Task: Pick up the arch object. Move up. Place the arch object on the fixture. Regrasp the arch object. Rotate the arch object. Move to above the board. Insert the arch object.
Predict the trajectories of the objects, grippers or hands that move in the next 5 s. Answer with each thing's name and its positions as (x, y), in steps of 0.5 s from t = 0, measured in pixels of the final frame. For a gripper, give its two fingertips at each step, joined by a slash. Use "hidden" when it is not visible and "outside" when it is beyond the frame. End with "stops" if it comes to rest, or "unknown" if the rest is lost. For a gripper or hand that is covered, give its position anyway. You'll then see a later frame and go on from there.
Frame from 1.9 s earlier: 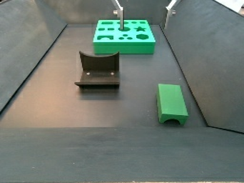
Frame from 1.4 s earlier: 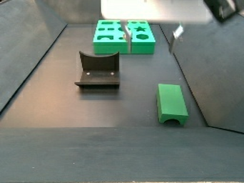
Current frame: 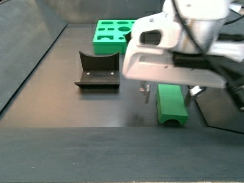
green arch block: (172, 104) (172, 104) (172, 104) (174, 104) (175, 101) (174, 98) (180, 80) (187, 63) (194, 46) (175, 36) (156, 27)
gripper: (148, 101)/(183, 104) (158, 102)/(194, 107) (156, 112)/(189, 115) (166, 114)/(180, 115) (166, 112)/(181, 113) (165, 109)/(180, 111) (169, 96)/(185, 98) (173, 81)/(190, 83) (181, 58)/(201, 60) (165, 40)/(183, 41) (143, 30)/(159, 31)

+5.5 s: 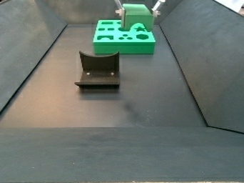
green arch block: (136, 18) (125, 15) (110, 14) (99, 19) (98, 39) (99, 60) (99, 64) stops
gripper: (129, 27)/(144, 28) (116, 26)/(132, 27) (103, 25)/(118, 25) (90, 24)/(105, 24) (93, 50)/(106, 50) (93, 71)/(105, 71) (92, 74)/(104, 74) (82, 65)/(110, 65) (78, 44)/(109, 45) (78, 19)/(110, 18) (80, 5)/(112, 4)

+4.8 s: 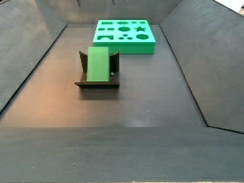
green arch block: (98, 64) (98, 64) (98, 64) (98, 64) (98, 64) (98, 64) (98, 64) (98, 64) (99, 64) (106, 58) (121, 41)
gripper: (80, 4)/(112, 3) (80, 7)/(112, 5) (80, 8)/(112, 5) (81, 7)/(114, 5) (80, 6)/(114, 3) (80, 6)/(114, 2) (83, 25)/(116, 22) (86, 47)/(115, 45) (87, 62)/(114, 60) (100, 56)/(113, 55) (114, 38)/(128, 37)

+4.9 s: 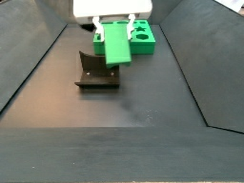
green arch block: (117, 45) (136, 23) (157, 6) (160, 3) (155, 6) (156, 7) (158, 7) stops
gripper: (111, 42)/(125, 41) (128, 21)/(144, 20) outside outside outside outside outside outside outside outside outside

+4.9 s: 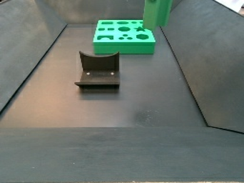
green arch block: (158, 6) (158, 6) (159, 6) (157, 19) (154, 38) (153, 49) (151, 60) stops
gripper: outside outside outside (165, 12)/(150, 12) (160, 39)/(147, 39) (157, 56)/(145, 57) (156, 58)/(144, 58) (164, 53)/(136, 52) (168, 37)/(139, 37) (166, 36)/(141, 41) (162, 34)/(145, 44)

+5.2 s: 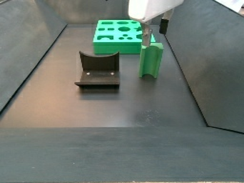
green arch block: (151, 60) (151, 60) (151, 60) (151, 60) (151, 60) (151, 60) (151, 60) (151, 60) (152, 60) (151, 55) (150, 50)
gripper: (161, 34)/(147, 44) (156, 33)/(152, 46) (151, 33)/(157, 46) (147, 33)/(163, 46) (143, 34)/(167, 44) (140, 36)/(169, 42) (139, 38)/(169, 40) (140, 43)/(169, 44) (138, 57)/(166, 57) (144, 58)/(156, 58) (141, 44)/(156, 44)

